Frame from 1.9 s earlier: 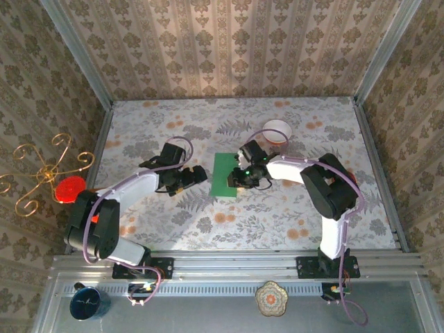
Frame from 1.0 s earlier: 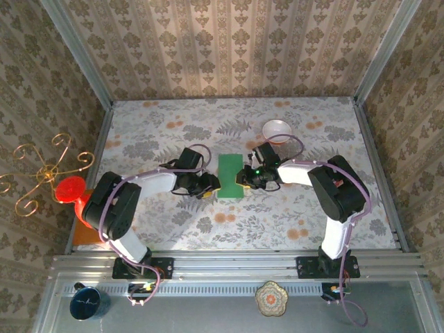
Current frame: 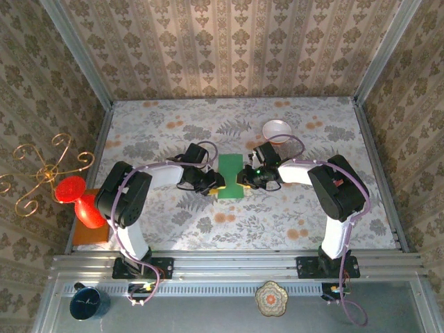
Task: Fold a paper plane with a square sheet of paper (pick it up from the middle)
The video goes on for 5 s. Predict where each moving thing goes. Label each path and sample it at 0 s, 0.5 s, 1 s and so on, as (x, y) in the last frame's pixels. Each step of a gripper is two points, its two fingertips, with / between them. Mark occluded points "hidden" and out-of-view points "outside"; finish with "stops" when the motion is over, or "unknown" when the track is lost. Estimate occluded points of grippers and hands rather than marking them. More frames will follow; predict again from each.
robot's left gripper: (218, 190)/(224, 187) (214, 190)/(220, 187) (222, 189)/(227, 186) (221, 184)/(226, 180) (220, 181)/(223, 179) (222, 180)/(222, 180) (221, 177)/(221, 177) (221, 177)/(221, 177) (221, 177)/(221, 177) (221, 178)/(222, 177) (203, 173)/(207, 169)
robot's right gripper: (239, 181)/(243, 183) (239, 181)/(243, 183) (239, 181)/(243, 183) (239, 181)/(243, 183) (239, 181)/(243, 183) (238, 177)/(249, 180) (228, 183)/(241, 175) (223, 197)/(232, 183) (227, 190)/(233, 180) (226, 188)/(230, 183) (226, 193)/(226, 192)

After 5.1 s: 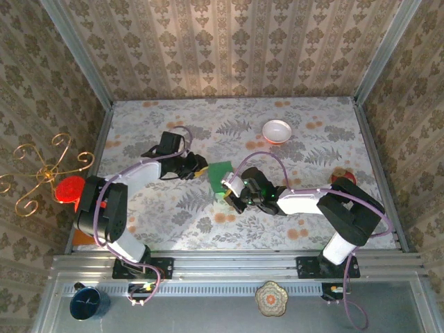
robot's left gripper: (204, 171)/(208, 167) (222, 179)/(225, 177) (224, 180)/(226, 179) (224, 180)/(226, 179) (218, 175)/(221, 173) (217, 179)/(219, 178) (217, 179)/(219, 178) (217, 179)/(219, 178) (216, 178)/(218, 177) (216, 184)/(218, 183) (224, 188)/(225, 187)
robot's right gripper: (226, 195)/(226, 195) (225, 202)/(225, 201) (229, 197)/(229, 197) (233, 194)/(234, 194) stops

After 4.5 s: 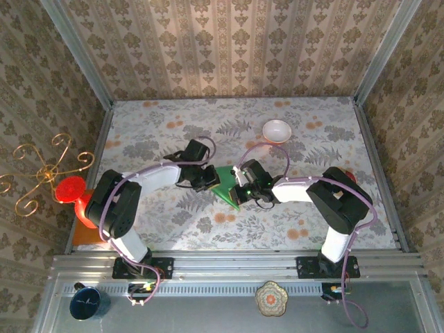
robot's left gripper: (216, 184)/(218, 183) (224, 188)/(225, 187) (222, 192)/(223, 191) (221, 193)/(223, 192) (221, 194)/(222, 193) (221, 193)/(222, 193) (222, 189)/(223, 189) stops
robot's right gripper: (233, 193)/(233, 193) (232, 193)/(233, 193) (232, 193)/(233, 193) (232, 193)/(233, 193) (232, 193)/(233, 193) (237, 185)/(248, 184) (237, 187)/(241, 187) (229, 191)/(231, 191) (230, 194)/(232, 194) (231, 195)/(233, 195) (234, 196)/(236, 196)

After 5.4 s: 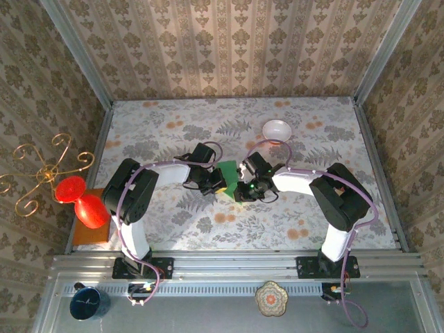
robot's left gripper: (224, 189)/(225, 188) (224, 189)/(225, 188) (224, 189)/(225, 188) (224, 189)/(225, 188) (224, 189)/(225, 188) (224, 189)/(225, 188) (224, 188)/(225, 188) (228, 185)/(229, 185) (230, 192)/(231, 191) (225, 189)/(226, 188) (214, 182)/(215, 181)
robot's right gripper: (237, 198)/(239, 198) (238, 199)/(240, 199) (231, 191)/(232, 191) (231, 194)/(232, 194) (240, 202)/(240, 202) (243, 200)/(244, 200) (236, 198)/(237, 198) stops

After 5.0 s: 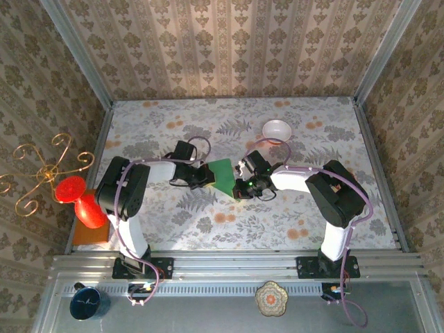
robot's left gripper: (214, 182)/(215, 181) (211, 173)/(214, 172) (211, 184)/(218, 180) (215, 187)/(223, 181) (215, 188)/(223, 181) (219, 184)/(226, 178) (219, 182)/(223, 176) (220, 182)/(223, 178) (221, 180)/(221, 179) (222, 174)/(223, 173) (222, 176)/(223, 175)
robot's right gripper: (237, 196)/(237, 196) (233, 190)/(238, 191) (230, 186)/(235, 187) (230, 188)/(236, 189) (231, 188)/(236, 189) (231, 188)/(235, 189) (231, 188)/(236, 189) (231, 188)/(236, 189) (234, 185)/(241, 185) (234, 189)/(242, 186) (232, 191)/(238, 188)

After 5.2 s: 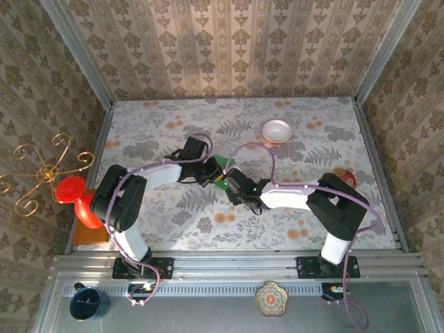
robot's left gripper: (222, 176)/(223, 175) (222, 176)/(223, 175) (209, 174)/(214, 169) (201, 169)/(206, 164) (209, 179)/(216, 173) (219, 184)/(225, 179) (221, 183)/(228, 177) (225, 179)/(229, 176) (231, 173)/(232, 172) stops

